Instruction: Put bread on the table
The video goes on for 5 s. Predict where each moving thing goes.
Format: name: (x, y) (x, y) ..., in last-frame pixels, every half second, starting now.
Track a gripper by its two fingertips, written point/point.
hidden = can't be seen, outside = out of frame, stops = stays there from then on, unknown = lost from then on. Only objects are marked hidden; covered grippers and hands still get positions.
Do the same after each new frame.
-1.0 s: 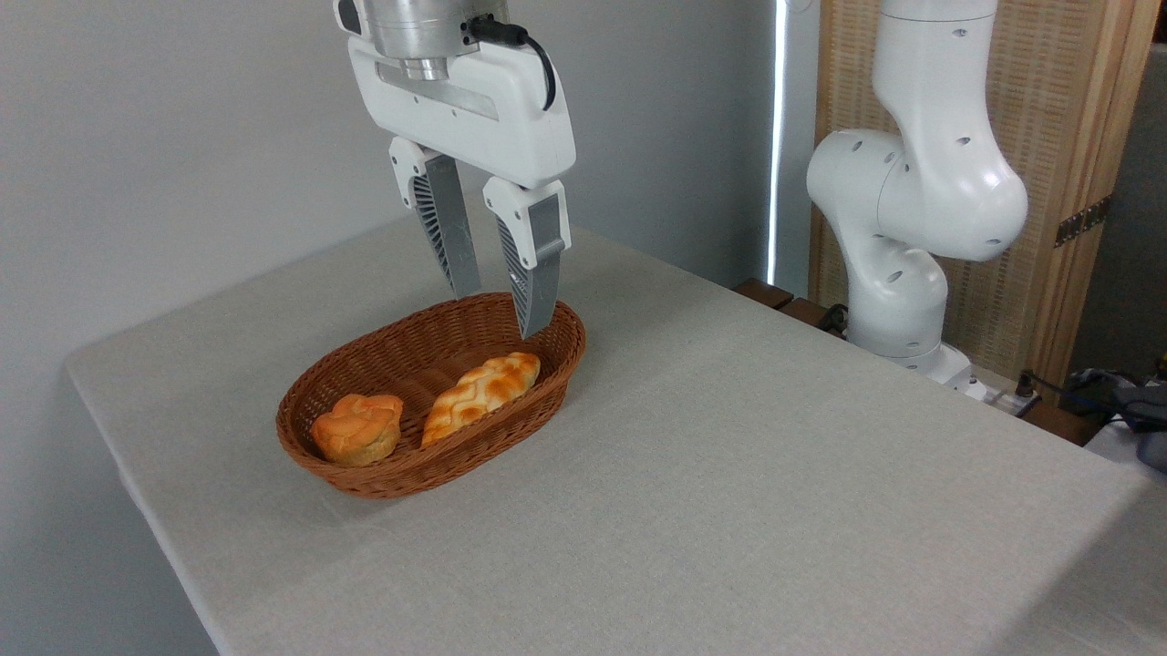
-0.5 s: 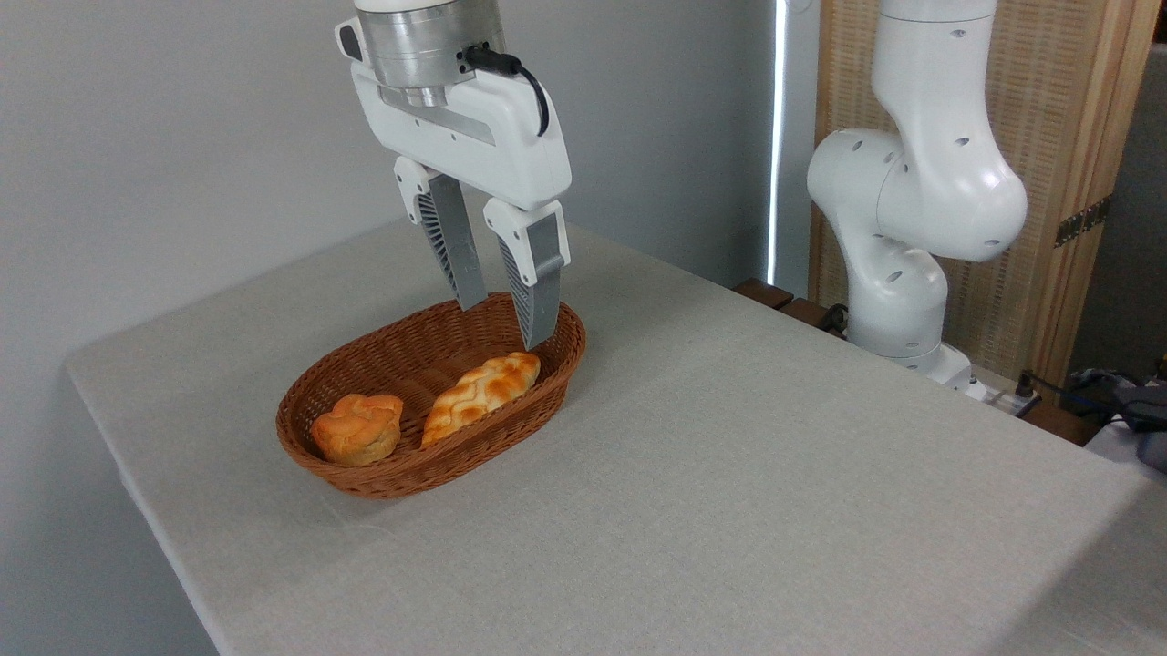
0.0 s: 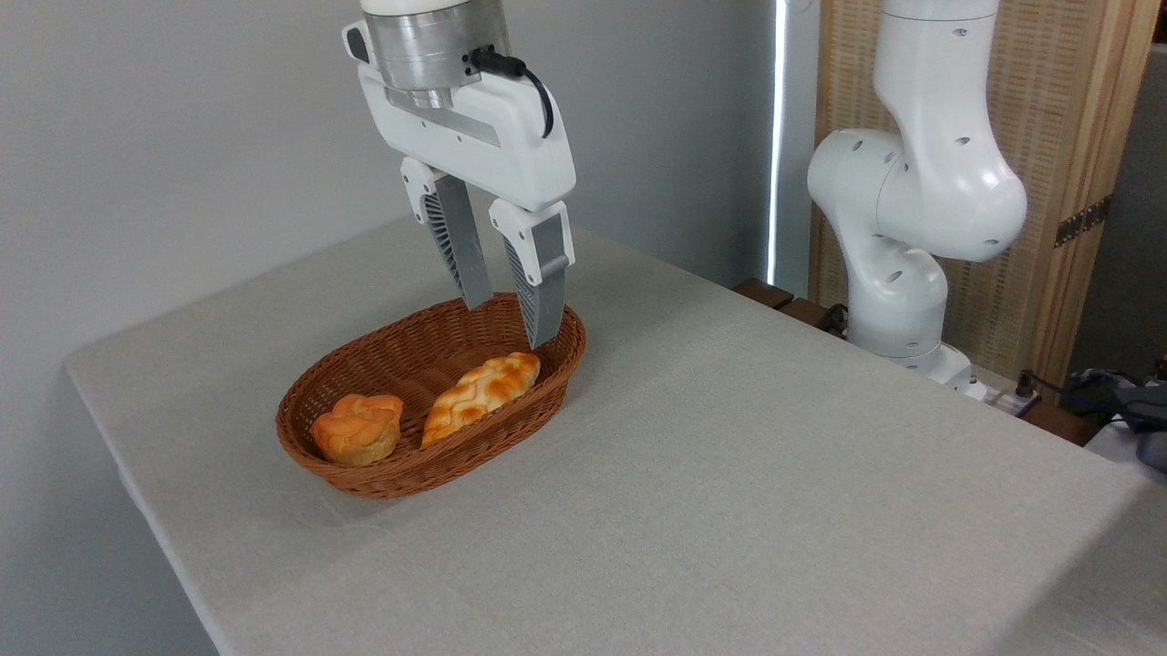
robot gripper: (478, 304)/(543, 344) (500, 293)/(552, 333) (459, 309)/(508, 353) (418, 325)/(463, 373) (384, 344)/(427, 394) (363, 370)/(406, 419) (346, 384)/(390, 431) (343, 394)/(384, 438) (348, 399)/(377, 436) stops

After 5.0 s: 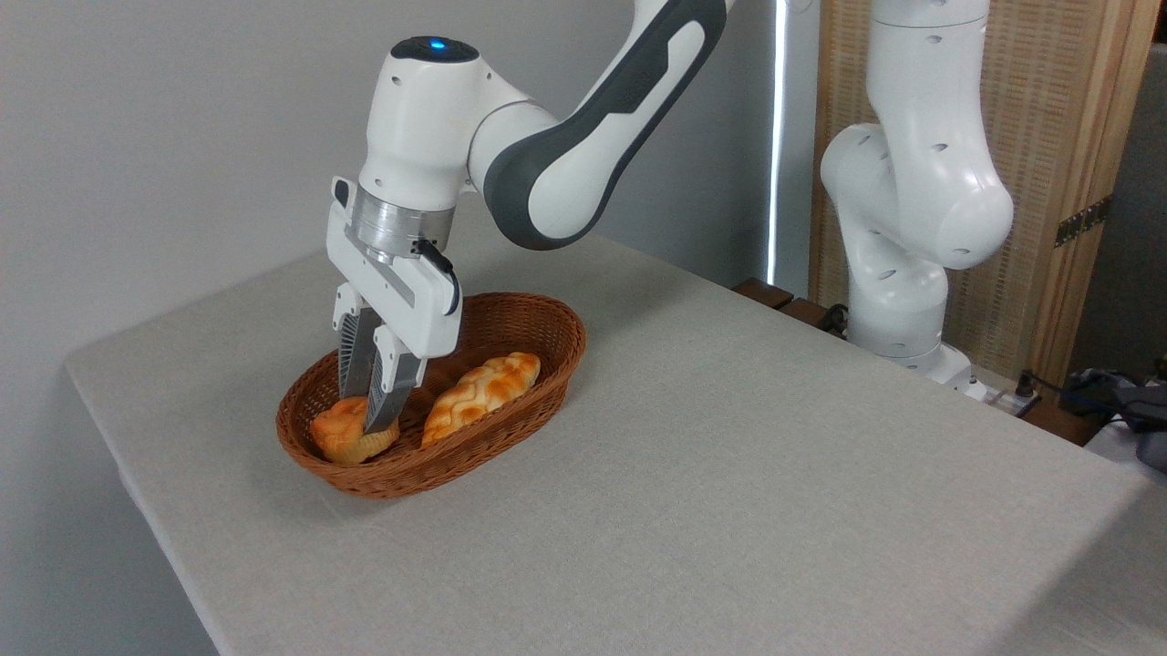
round golden bread roll: (354, 430) (370, 413) (403, 412) (439, 466) (458, 504) (504, 560) (514, 572) stops
robot gripper: (352, 405)/(372, 432) (362, 389)/(385, 414) (391, 383)/(419, 410) (425, 430)/(459, 459) (439, 470)/(478, 499) (437, 474)/(481, 508) (431, 430)/(484, 466) (438, 346)/(502, 381) (441, 312)/(508, 348) (440, 316)/(503, 353) (440, 319)/(498, 359)

